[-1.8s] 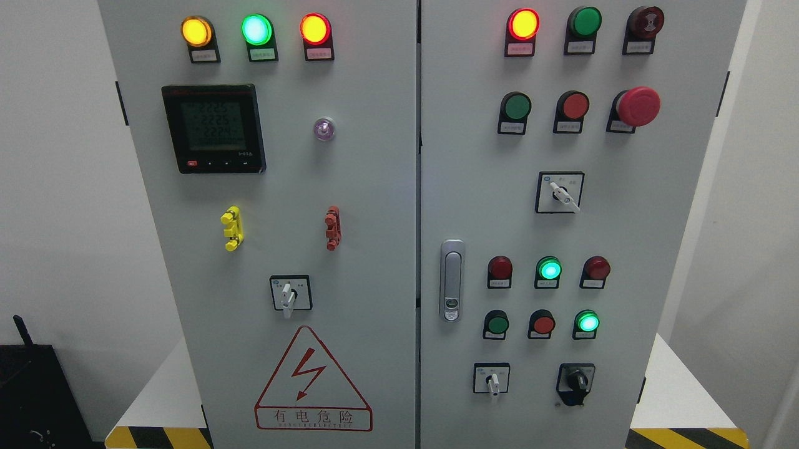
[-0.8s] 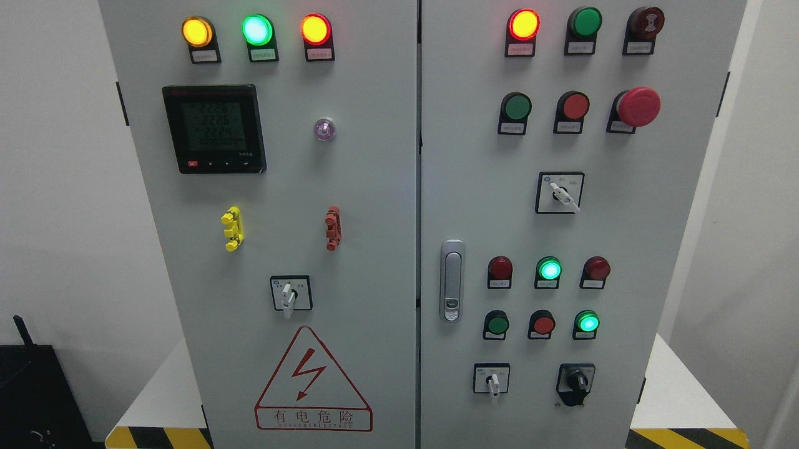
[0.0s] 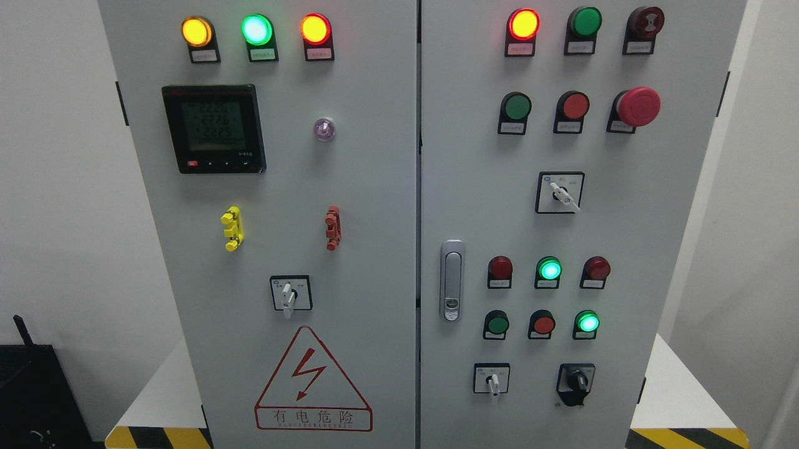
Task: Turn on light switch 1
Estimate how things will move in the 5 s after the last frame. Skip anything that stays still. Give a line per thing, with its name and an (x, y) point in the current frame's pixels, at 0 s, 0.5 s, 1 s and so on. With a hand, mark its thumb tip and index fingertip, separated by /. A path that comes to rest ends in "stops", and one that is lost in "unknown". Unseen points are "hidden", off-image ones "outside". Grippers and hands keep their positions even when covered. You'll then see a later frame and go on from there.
grey robot hand: outside outside outside outside outside (275, 368)/(256, 362) (288, 335)/(268, 330) (295, 318)/(274, 317) (299, 311)/(278, 311) stops

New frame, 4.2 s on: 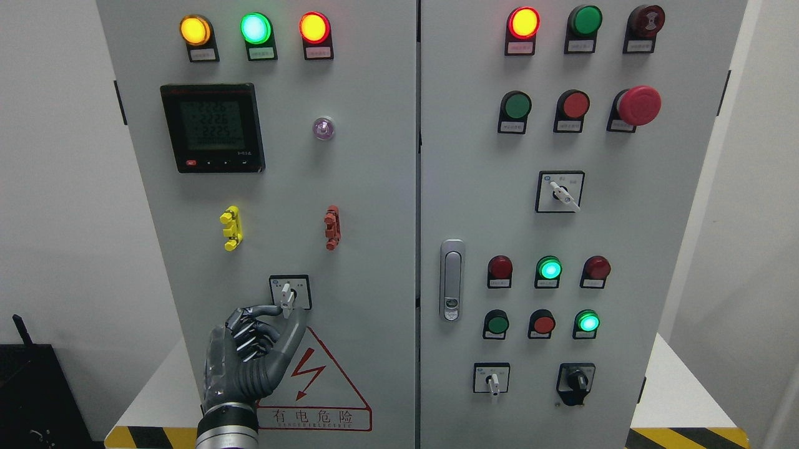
grey robot hand: (301, 309)/(280, 309) (300, 306)/(280, 308) (300, 303)/(280, 308) (300, 301)/(281, 307) (299, 299)/(281, 306) (299, 297)/(282, 306) stops

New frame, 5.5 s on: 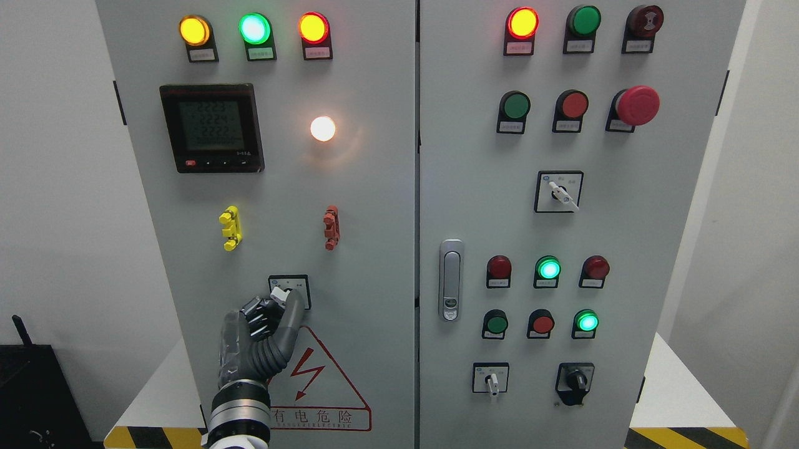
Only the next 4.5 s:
grey robot hand: (296, 292)/(280, 304) (291, 288)/(279, 303) (293, 287)/(278, 304) (297, 289)/(280, 307) (291, 309)/(279, 324) outside outside outside outside outside

